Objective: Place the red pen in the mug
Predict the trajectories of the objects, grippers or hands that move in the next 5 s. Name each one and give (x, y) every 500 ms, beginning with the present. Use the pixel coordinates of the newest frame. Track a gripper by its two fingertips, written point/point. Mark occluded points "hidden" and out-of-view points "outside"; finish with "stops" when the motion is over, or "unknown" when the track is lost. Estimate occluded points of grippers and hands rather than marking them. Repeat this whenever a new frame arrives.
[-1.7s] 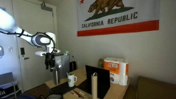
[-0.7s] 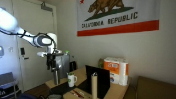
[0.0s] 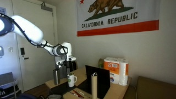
gripper: (68, 78)/(68, 75) (74, 86)/(75, 82) (76, 93)/(78, 88) (76, 96)/(78, 91) (76, 97)/(78, 92) (77, 97)/(79, 94) (78, 97)/(79, 95) (77, 94)/(77, 94) (74, 86)/(74, 86) (72, 89)/(73, 87) (71, 95)/(73, 91)

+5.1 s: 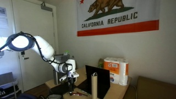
red pen: (75, 94) (75, 95) (75, 92) (75, 89) (75, 80) (73, 68) (71, 65) (72, 66) (73, 68) (73, 70) (73, 71)
white and purple patterned pen: (76, 94) (75, 96) (74, 97) stops
gripper: (71, 95)/(73, 91) (73, 97)/(74, 94) (75, 96)/(75, 95) (75, 94)/(75, 93) (76, 81)/(76, 80) (74, 65)/(74, 65) (70, 64)/(70, 64) (72, 66)/(72, 66) (74, 68)/(74, 68) (74, 69)/(74, 69) (75, 70)/(75, 70)

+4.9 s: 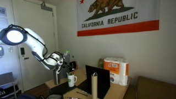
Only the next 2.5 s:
red pen: (73, 71) (73, 71) (72, 74) (71, 77) (71, 79) (71, 79)
gripper: (75, 70)/(75, 70) (74, 71)/(73, 71) (72, 72)/(72, 71) (71, 73)/(70, 71) (69, 71)/(68, 70) (66, 69)/(64, 67)

